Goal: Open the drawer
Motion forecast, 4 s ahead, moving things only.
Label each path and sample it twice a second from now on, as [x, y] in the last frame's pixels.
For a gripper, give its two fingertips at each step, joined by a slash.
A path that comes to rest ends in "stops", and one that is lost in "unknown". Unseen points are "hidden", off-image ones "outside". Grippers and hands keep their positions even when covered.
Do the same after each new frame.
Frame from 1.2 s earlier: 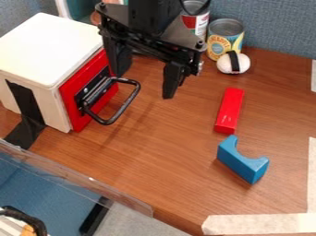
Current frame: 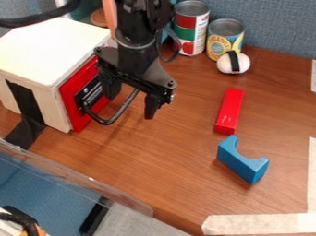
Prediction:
wooden drawer with red front: [65, 81] [65, 81] [65, 81] [70, 83] [79, 85] [100, 92] [110, 96] [114, 98] [118, 99]
black robot gripper: [111, 100]/[149, 118] [109, 96]/[144, 116] [109, 104]/[141, 122] [120, 112]/[144, 125] [137, 118]/[147, 122] [159, 128]/[170, 132] [171, 132]/[182, 136] [173, 134]/[189, 139] [172, 137]/[198, 145]

